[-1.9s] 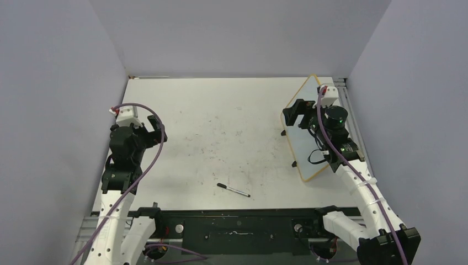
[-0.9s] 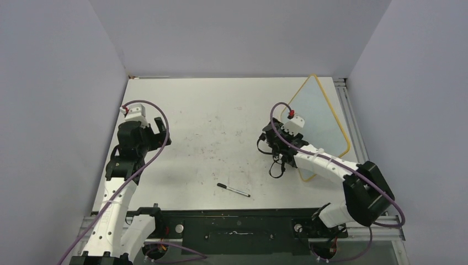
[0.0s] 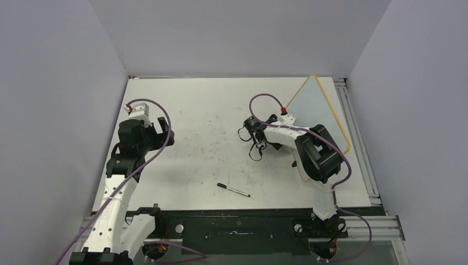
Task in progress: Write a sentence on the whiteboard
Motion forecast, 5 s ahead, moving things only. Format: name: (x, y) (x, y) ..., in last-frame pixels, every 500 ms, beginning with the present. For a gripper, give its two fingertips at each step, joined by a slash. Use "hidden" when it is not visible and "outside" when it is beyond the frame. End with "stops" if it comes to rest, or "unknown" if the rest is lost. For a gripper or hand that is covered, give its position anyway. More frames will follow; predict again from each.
yellow-framed whiteboard: (314, 129) (314, 129) (314, 129) (314, 129) (313, 129) (308, 127) (289, 122) (261, 121) (242, 124) (229, 127) (227, 127)
robot's right gripper: (274, 130)/(284, 140) (281, 130)/(289, 139) (282, 131)/(289, 139) (284, 132)/(286, 135) (283, 133)/(285, 135) (273, 137)/(276, 139) (258, 142)/(261, 142) (231, 151)/(235, 150) (222, 155)/(225, 154) (215, 163)/(218, 161) (206, 174)/(221, 161)

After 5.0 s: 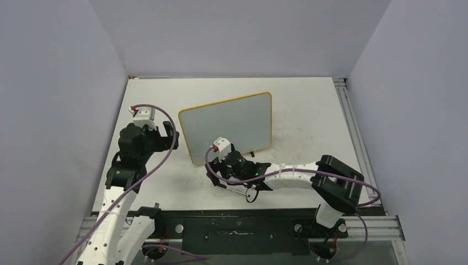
white marker pen: (234, 190) (234, 190) hidden hidden hidden (239, 196) (240, 199) (239, 193) (237, 178) (237, 185) (236, 188)
robot's left gripper: (154, 133)/(177, 132) (152, 135)/(176, 136) (160, 136)/(183, 140) (172, 138)/(194, 146) (194, 149)/(211, 167) (220, 179)/(227, 205) (223, 190)/(226, 202) (224, 199)/(225, 202) (223, 187)/(223, 190) (225, 191)/(225, 194) (225, 193)/(225, 196)
robot's right gripper: (208, 174)/(223, 161) (231, 191)/(241, 180) (238, 197)/(244, 190) (240, 195)/(242, 193) (246, 183)/(247, 181) (244, 196)/(245, 194) (243, 200)/(244, 199) (241, 199)/(247, 191) (236, 182)/(245, 176) (230, 192)/(234, 187) (229, 191)/(232, 188)

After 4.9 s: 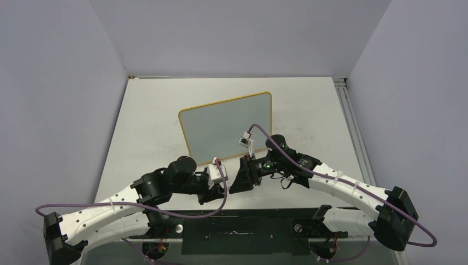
white marker pen: (236, 187) (236, 188) (242, 181) (251, 173) (261, 163) (269, 152) (272, 149) (273, 149) (275, 149) (278, 147) (262, 144)
robot's left gripper: (225, 192)/(225, 195) (225, 194)/(225, 197) (228, 189)/(229, 191) (227, 186)/(228, 189) (224, 184)/(225, 186) (223, 184)/(225, 186) (223, 186)/(226, 187) (224, 184)/(231, 187) (223, 180)/(234, 185) (219, 155)/(233, 162) (189, 118)/(204, 123)
robot's right gripper: (230, 192)/(233, 188) (231, 190)/(232, 189) (236, 184)/(237, 183) (252, 171)/(252, 170) (258, 165)/(259, 164) (269, 151)/(271, 149) (270, 152)/(273, 150) (271, 150)/(273, 149) (271, 150)/(274, 149) (275, 148)/(278, 147) (274, 145)/(276, 144)

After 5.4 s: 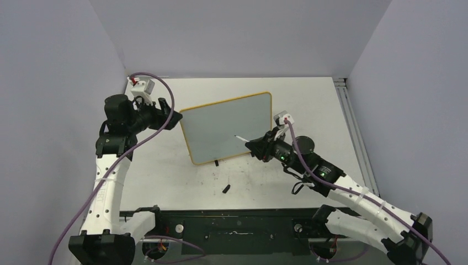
white marker pen: (249, 142) (221, 137) (205, 127) (201, 125) (200, 125) (199, 125) (199, 123) (200, 123) (203, 123) (206, 124) (205, 127)
robot's left gripper: (167, 112)/(181, 114) (174, 112)/(184, 117) (176, 112)/(182, 115) stops
robot's right gripper: (246, 143)/(249, 142) (217, 136)/(220, 134) (203, 128)/(205, 126) (198, 128)/(201, 126) (197, 125)/(200, 124) (197, 126)/(200, 125) (197, 124)/(200, 122) (198, 123)/(201, 121) (200, 122)/(203, 121) (204, 122)/(207, 121) (200, 129)/(203, 127)

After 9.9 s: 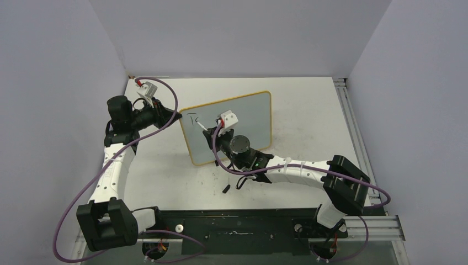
white marker pen: (207, 131) (208, 130) (209, 128) (211, 127) (213, 126) (214, 126) (214, 125) (214, 128) (214, 129) (214, 127) (216, 123)
robot's right gripper: (205, 130)/(208, 129) (207, 129)/(211, 127) (207, 128)/(210, 126) (206, 127)/(210, 125) (208, 125)/(211, 124) (212, 125)/(215, 124) (212, 126)/(215, 124) (211, 128)/(214, 126) (211, 128)/(214, 126) (212, 127)/(215, 125) (213, 122)/(216, 120)

